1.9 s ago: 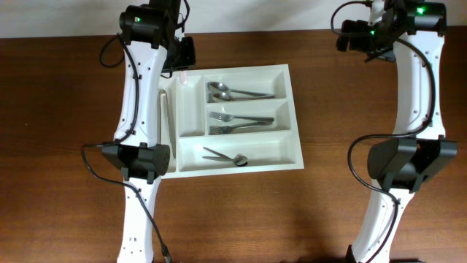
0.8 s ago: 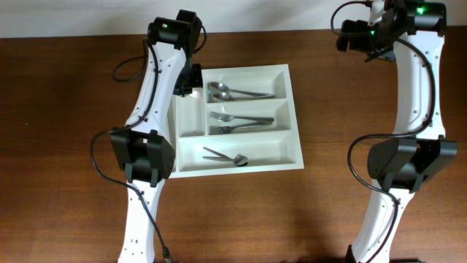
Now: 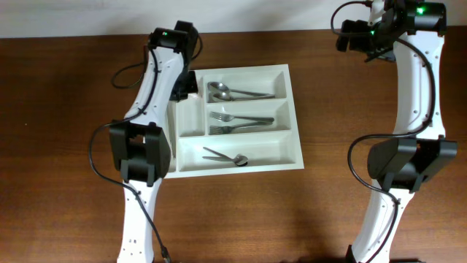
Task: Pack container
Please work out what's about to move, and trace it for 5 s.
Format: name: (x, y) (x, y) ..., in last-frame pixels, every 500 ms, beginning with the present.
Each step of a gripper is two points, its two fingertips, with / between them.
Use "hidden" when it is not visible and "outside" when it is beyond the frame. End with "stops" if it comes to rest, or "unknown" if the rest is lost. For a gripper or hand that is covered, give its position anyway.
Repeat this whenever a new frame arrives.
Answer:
pale pink plastic knife: (184, 90) (180, 89) (181, 87) (183, 84) (183, 83) (183, 83) (183, 84) (188, 89) (196, 94) stops
left gripper: (174, 88)/(178, 86) (158, 84)/(161, 81) (162, 79)/(166, 76) (164, 74)/(168, 71) (165, 71)/(169, 68) (165, 69)/(169, 67) (169, 69)/(173, 67) (179, 70)/(183, 69) (190, 72)/(194, 72) stops

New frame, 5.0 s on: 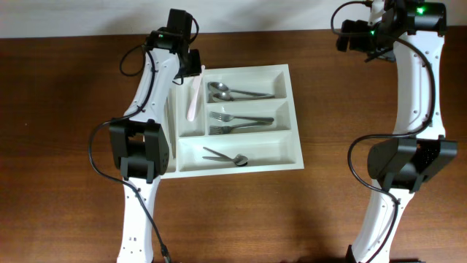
pale pink plastic knife: (196, 94) (196, 94) (196, 94) (196, 94) (196, 94) (196, 94) (195, 97) (195, 101) (194, 106) (193, 111) (193, 112)
left gripper: (188, 73)/(192, 72) (188, 75)/(193, 75) (190, 79)/(194, 78) (192, 82)/(196, 82) (192, 85)/(196, 85) (192, 87)/(196, 87) (195, 92)/(199, 92) (195, 97)/(199, 97) (193, 101)/(201, 102) (184, 90)/(204, 91) (174, 67)/(205, 69)

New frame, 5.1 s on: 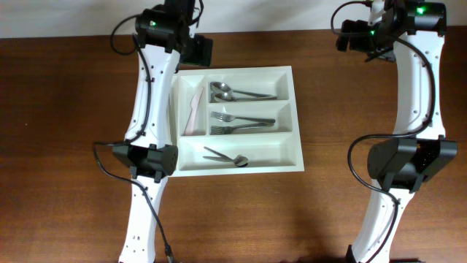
left gripper: (171, 62)/(205, 64) (165, 61)/(199, 63) (162, 60)/(196, 62) (162, 60)/(196, 62) (162, 60)/(196, 62) (134, 32)/(176, 30) (108, 17)/(159, 12) (87, 56)/(138, 54) (74, 108)/(121, 106) (85, 142)/(129, 136) (97, 167)/(141, 158)

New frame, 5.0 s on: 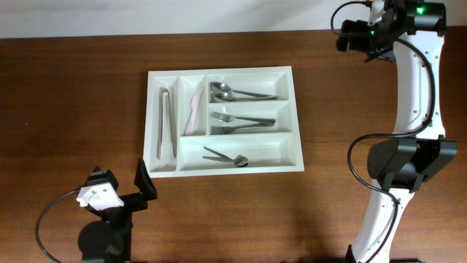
left gripper: (97, 167)/(141, 158) (107, 174)/(149, 166) (111, 176)/(153, 169) stops
right gripper: (366, 61)/(398, 61) (366, 61)/(398, 61) (366, 61)/(398, 61) (366, 61)/(398, 61) (366, 64)/(399, 64) (386, 68)/(428, 68) (381, 92)/(426, 92) (355, 129)/(399, 129) (333, 160)/(376, 160) (329, 165)/(370, 165) (326, 169)/(365, 169)

